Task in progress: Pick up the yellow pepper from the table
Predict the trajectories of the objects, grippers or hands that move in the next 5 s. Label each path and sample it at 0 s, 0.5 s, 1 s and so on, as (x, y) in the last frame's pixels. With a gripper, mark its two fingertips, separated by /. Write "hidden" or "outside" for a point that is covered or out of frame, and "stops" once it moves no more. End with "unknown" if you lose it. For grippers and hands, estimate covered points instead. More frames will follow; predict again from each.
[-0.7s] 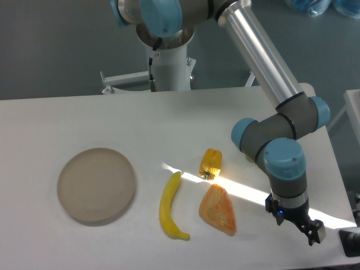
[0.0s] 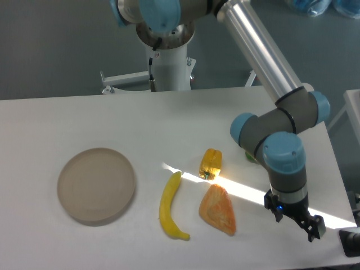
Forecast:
yellow pepper: (211, 164) (211, 164) (211, 164) (211, 164) (211, 164) (211, 164) (211, 164) (209, 165) (216, 168) (236, 164) (256, 161)
gripper: (313, 240)/(282, 221) (301, 205)/(270, 188) (274, 163)/(242, 152) (249, 157)/(220, 146) (234, 158)/(207, 147) (226, 163)/(200, 151) (224, 165)/(198, 153) (219, 165)/(204, 158) (225, 167)/(211, 161) (253, 167)/(239, 160) (273, 159)/(258, 151)

